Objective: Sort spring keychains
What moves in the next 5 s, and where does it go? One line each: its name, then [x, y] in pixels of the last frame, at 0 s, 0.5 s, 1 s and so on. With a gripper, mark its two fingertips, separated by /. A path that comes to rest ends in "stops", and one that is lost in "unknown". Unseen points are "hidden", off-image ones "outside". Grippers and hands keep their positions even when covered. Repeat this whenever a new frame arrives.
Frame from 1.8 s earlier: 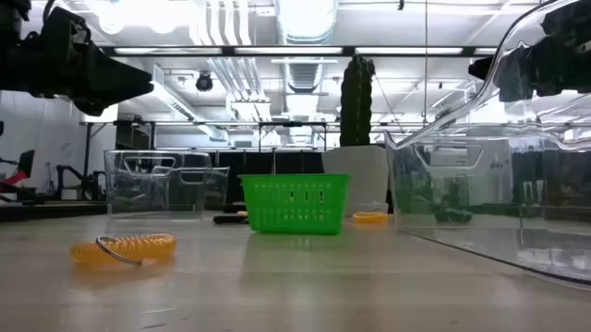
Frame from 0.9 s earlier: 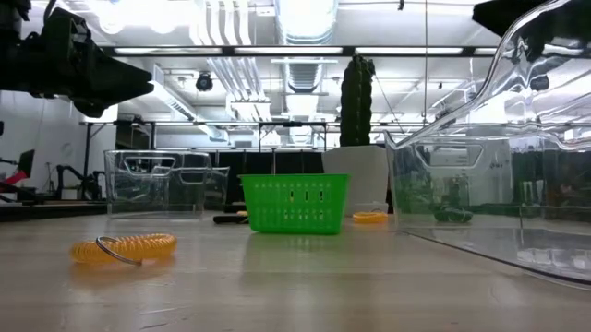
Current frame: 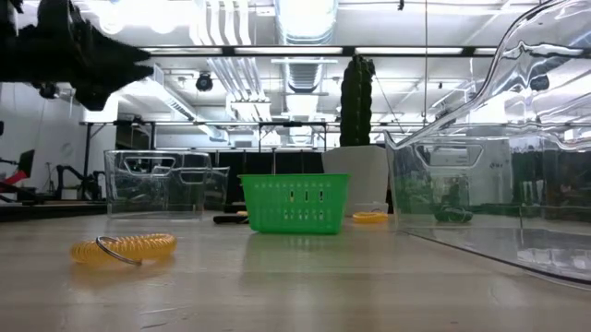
robot's left gripper: [155, 77]/[154, 66] [163, 18]/[161, 6] [238, 42]/[237, 42] [259, 88]/[262, 98] [281, 142]/[287, 146] [264, 173]/[270, 179] [257, 185]/[264, 189] [250, 194]/[257, 197] [249, 202]/[256, 205] [246, 214]/[253, 219] [249, 218]/[250, 219]
robot's right gripper: outside outside [417, 9]/[421, 12] stops

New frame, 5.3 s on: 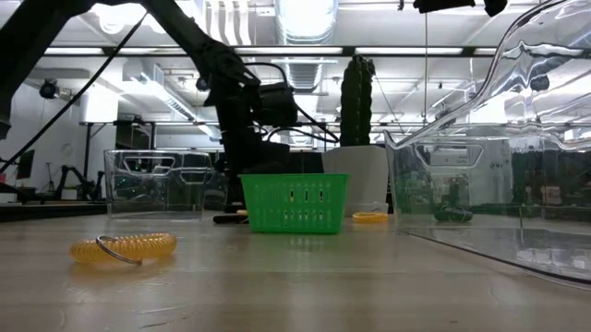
orange spring keychain: [251, 214] hidden [278, 127] hidden hidden [300, 113] [297, 184] [297, 189] [305, 205] [311, 219] [311, 219]
robot's left gripper: [251, 216]/[251, 216] [263, 176]/[263, 176] [275, 83]/[275, 83] outside [277, 16]/[277, 15] [298, 116]/[298, 115] [297, 170]/[297, 169] [296, 175]/[296, 174] [294, 180]/[298, 175] [291, 154]/[295, 147] [218, 168]/[220, 164]

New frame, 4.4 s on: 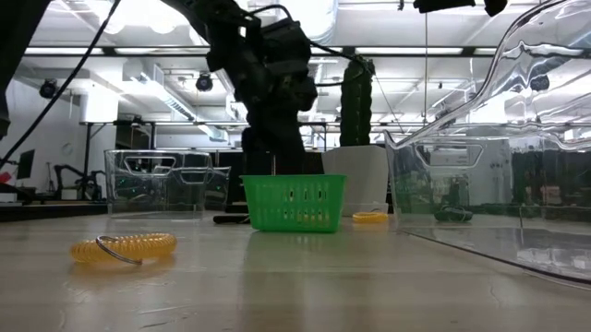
robot's left gripper: [295, 161]/[299, 155] [234, 159]/[237, 155] [181, 178]/[184, 176] [193, 126]/[196, 121] [204, 66]/[207, 59] [197, 33]/[198, 25] [182, 40]/[181, 31] stops
robot's right gripper: [414, 8]/[418, 11] [413, 6]/[417, 10] [376, 18]/[379, 23] [368, 79]/[370, 83] [380, 136]/[382, 140] [380, 163]/[386, 167] [378, 185]/[386, 188] [368, 188]/[379, 190] [371, 192]/[386, 195] [372, 196]/[389, 198] [374, 200]/[391, 202]

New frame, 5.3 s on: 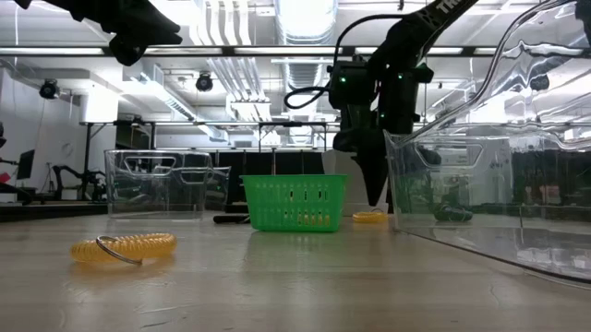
orange spring keychain: [370, 218] [370, 218] [370, 218] [366, 203] [365, 127] hidden hidden hidden [306, 111] [305, 150] [306, 194]
robot's right gripper: [373, 206]/[391, 208] [374, 224]/[392, 224] [373, 225]/[386, 224] [373, 211]/[375, 211] [374, 137]/[375, 137] outside outside [305, 33]/[305, 34] [310, 127]/[310, 127] [308, 161]/[308, 161] [311, 171]/[312, 172]

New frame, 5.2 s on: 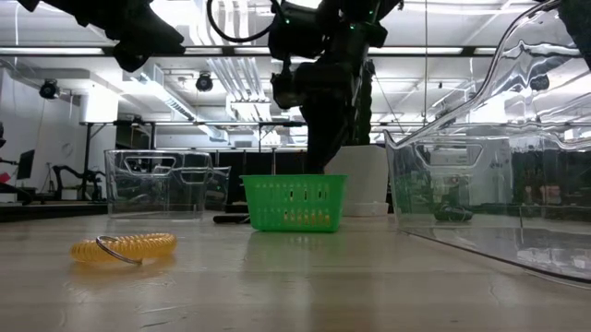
robot's left gripper: [182, 50]/[182, 41] [181, 45]/[179, 35] [182, 44]/[181, 34] [191, 19]/[188, 7] [207, 9]/outside [163, 63]/[157, 47] [143, 62]/[140, 44] [157, 124]/[161, 109] [129, 176]/[134, 170] [134, 183]/[141, 176] [134, 189]/[142, 183]
robot's right gripper: [311, 170]/[313, 173] [324, 119]/[324, 123] [349, 71]/[349, 76] [410, 37]/[408, 42] [436, 28]/[433, 36] [439, 45]/[436, 52] [446, 36]/[441, 45] [466, 19]/[459, 27] stops

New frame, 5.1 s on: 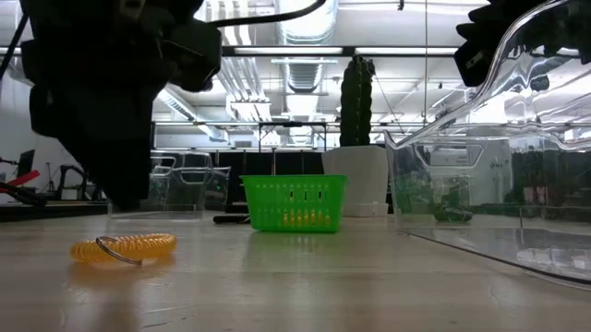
orange spring keychain: [124, 248] [121, 248] [112, 248] [111, 248] [115, 244] [138, 228] [191, 166] [226, 113] hidden [321, 54] [306, 122]
robot's left gripper: [132, 203]/[140, 196] [120, 229]/[129, 224] [98, 250]/[108, 247] [98, 251]/[110, 247] [96, 253]/[105, 251] [111, 241]/[111, 240] [162, 170]/[162, 170] outside outside [300, 75]/[300, 75] [290, 127]/[290, 127]

